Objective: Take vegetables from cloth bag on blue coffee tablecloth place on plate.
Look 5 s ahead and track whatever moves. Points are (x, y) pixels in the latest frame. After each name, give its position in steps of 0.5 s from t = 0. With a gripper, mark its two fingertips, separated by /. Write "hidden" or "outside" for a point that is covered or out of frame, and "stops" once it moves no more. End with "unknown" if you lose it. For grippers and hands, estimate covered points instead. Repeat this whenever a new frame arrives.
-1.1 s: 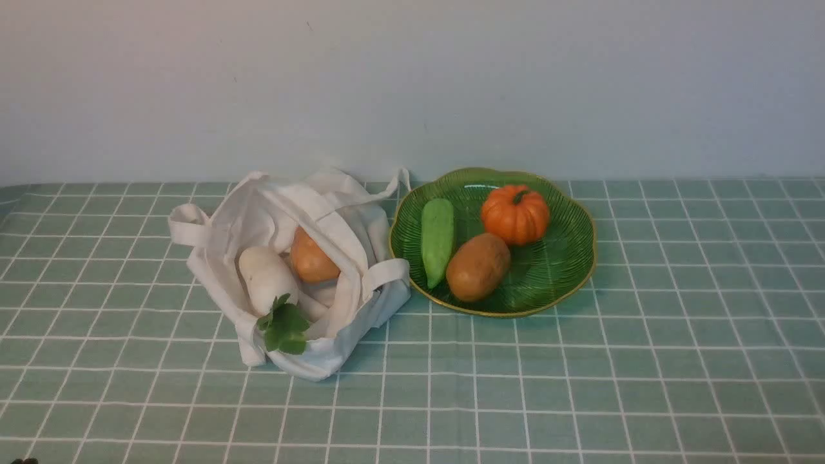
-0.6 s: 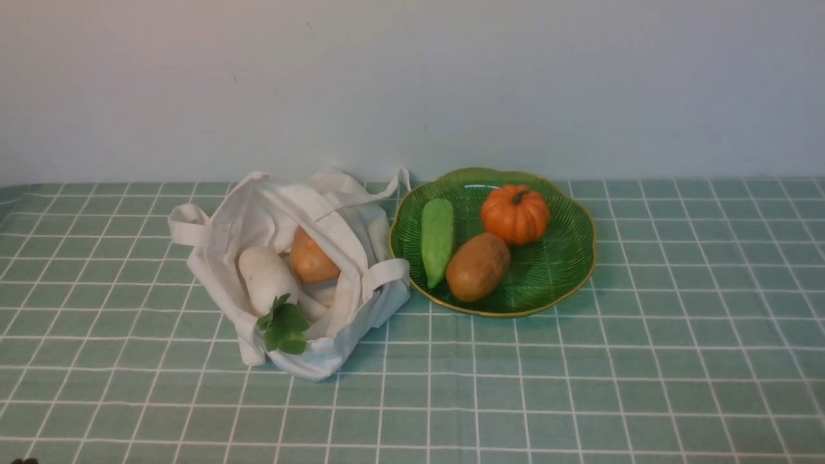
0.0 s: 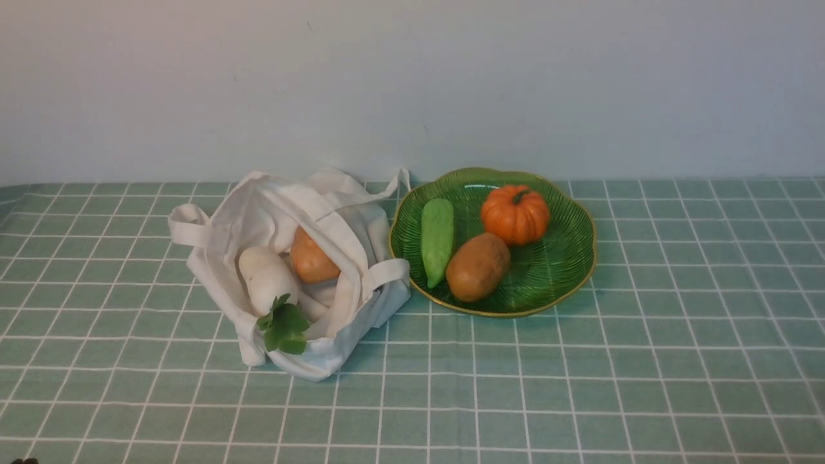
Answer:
white radish with green leaves: (273, 296) (273, 296) (273, 296) (273, 296) (273, 296) (273, 296) (273, 296) (276, 289) (283, 276) (291, 263) (456, 200)
robot's left gripper: outside outside (76, 409)/(76, 409) (174, 423)/(174, 423) (258, 275)/(260, 276) (247, 261)/(272, 264) (243, 287)/(299, 287) (255, 302)/(297, 303) (242, 244)/(286, 252) (295, 279)/(341, 283) (445, 200)/(482, 213)

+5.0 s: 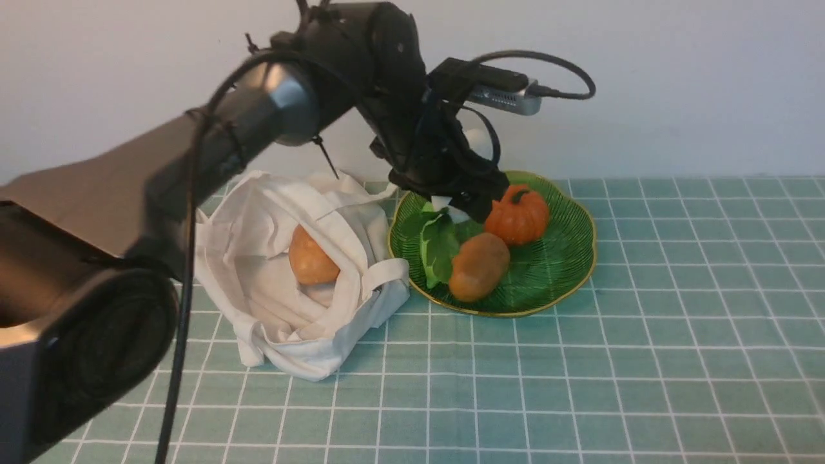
white radish with green leaves: (456, 200) (478, 215) (464, 226) stops
robot's left gripper: (445, 200)/(482, 213) (466, 211)/(514, 227) (424, 168)/(458, 173) (381, 25)/(381, 25) (237, 204)/(237, 204) (142, 343)/(142, 343) (139, 388)/(139, 388) outside outside outside outside

